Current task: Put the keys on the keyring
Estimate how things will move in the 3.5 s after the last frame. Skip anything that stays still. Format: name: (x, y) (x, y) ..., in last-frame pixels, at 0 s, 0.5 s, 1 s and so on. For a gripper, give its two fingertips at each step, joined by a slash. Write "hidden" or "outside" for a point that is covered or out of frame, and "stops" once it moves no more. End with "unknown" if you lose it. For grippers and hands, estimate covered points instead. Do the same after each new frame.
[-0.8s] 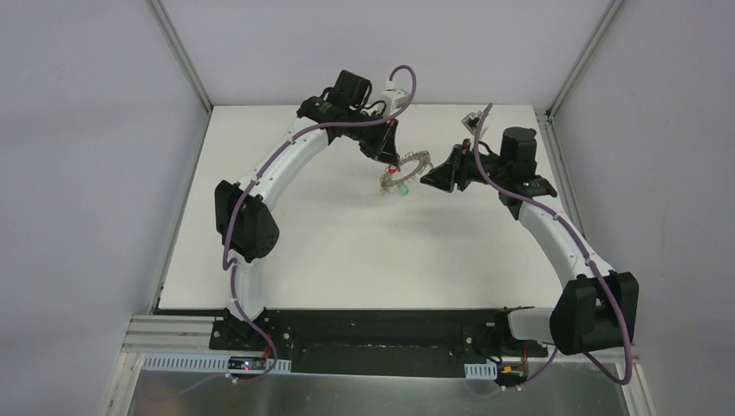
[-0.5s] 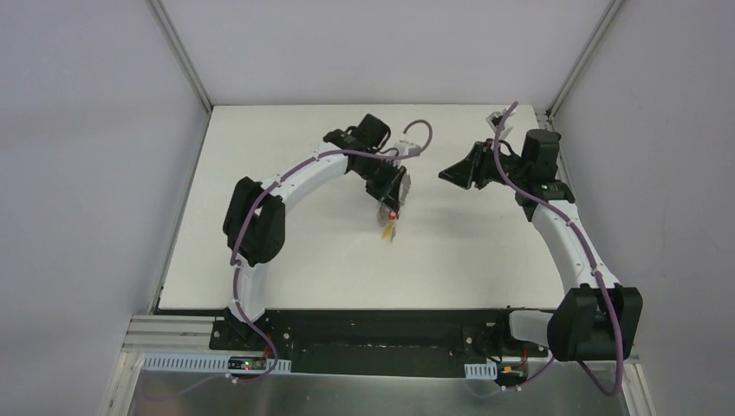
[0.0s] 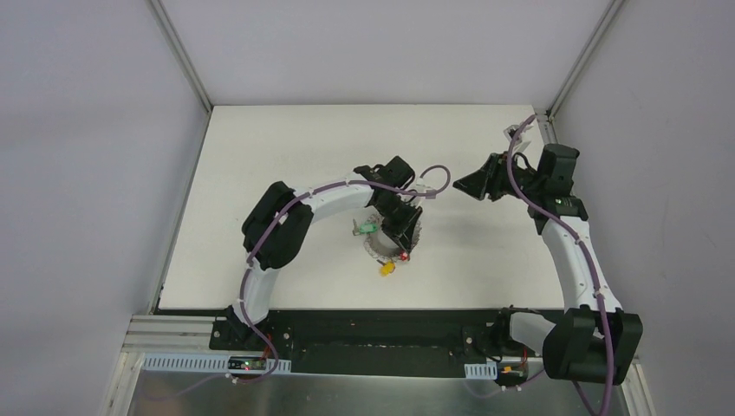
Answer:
robot's left gripper: (411, 251)/(411, 252) (418, 272)/(421, 273) (415, 266)/(437, 272) (391, 235)/(408, 258) (303, 194)/(328, 218) (246, 199)/(282, 210) (252, 199)/(286, 206) (252, 199)/(286, 206)
robot's right gripper: (454, 183)/(463, 180) (459, 188)/(468, 186) (461, 187)/(470, 186) (463, 172)/(483, 168) (463, 176)/(484, 171) (462, 171)/(482, 164) (465, 165)/(485, 160) (467, 167)/(489, 162)

